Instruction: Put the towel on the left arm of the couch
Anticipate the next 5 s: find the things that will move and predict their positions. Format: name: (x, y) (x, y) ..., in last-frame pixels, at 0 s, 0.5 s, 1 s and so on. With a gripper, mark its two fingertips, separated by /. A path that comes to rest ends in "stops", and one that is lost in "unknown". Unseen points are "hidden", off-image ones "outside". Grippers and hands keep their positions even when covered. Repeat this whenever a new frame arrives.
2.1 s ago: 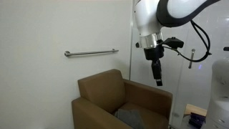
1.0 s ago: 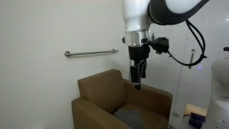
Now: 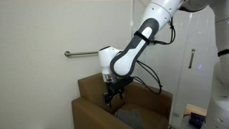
gripper: (121, 99)/(111, 107) (123, 99)/(114, 105) (123, 99)/(113, 106) (123, 99)/(113, 106) (123, 99)/(113, 106) (122, 92)/(112, 96) (130, 84)/(122, 87) (131, 84)/(123, 87) (126, 82)/(118, 85) (122, 85)/(116, 88) (123, 86)/(117, 89)

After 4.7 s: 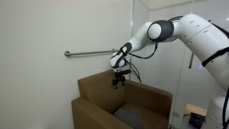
gripper: (123, 86)/(117, 89) (123, 86)/(117, 89) (123, 86)/(117, 89) (123, 86)/(117, 89) (122, 87)/(116, 90) (123, 96)/(118, 99) (124, 103)/(119, 106) (123, 106)/(118, 109) (122, 109)/(117, 112) (122, 110)/(117, 113) (126, 113)/(121, 117)

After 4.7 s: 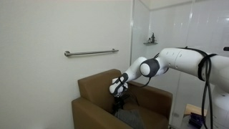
gray towel: (130, 119) (130, 120) (131, 121) (131, 121) (130, 118) (129, 113) (127, 106) (125, 99) (124, 95) (122, 92) (119, 87)
gripper: (123, 110)/(118, 114) (126, 115)/(121, 118) (125, 117)/(121, 119) (123, 118)/(122, 118) (123, 110)/(123, 111) (126, 101)/(125, 102) (127, 94)/(127, 94) (126, 85)/(126, 85) (126, 83)/(125, 83) (124, 80)/(124, 80) (119, 72)/(119, 72)

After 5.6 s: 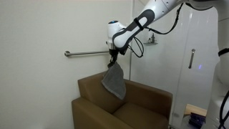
gray towel: (114, 81) (109, 81) (106, 86) (102, 90) (99, 96) (99, 102) (97, 106) (96, 109) stops
gripper: (115, 66)/(114, 66) (110, 65)/(109, 65) (105, 68)/(105, 69) (105, 70)/(105, 70) (97, 77)/(97, 78) (92, 87)/(92, 87) (88, 97)/(88, 98) (83, 106)/(84, 106) (82, 105)/(83, 108) (79, 102)/(81, 109) (76, 101)/(79, 109)

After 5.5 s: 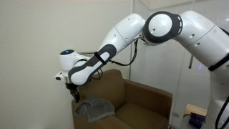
gripper: (73, 93)/(77, 102) (79, 87)/(81, 96) (89, 80)/(89, 89) (86, 79)/(84, 88) (87, 85)/(81, 93) (100, 94)/(92, 102) (112, 93)/(104, 100) (123, 88)/(116, 93) (128, 82)/(121, 87) stops

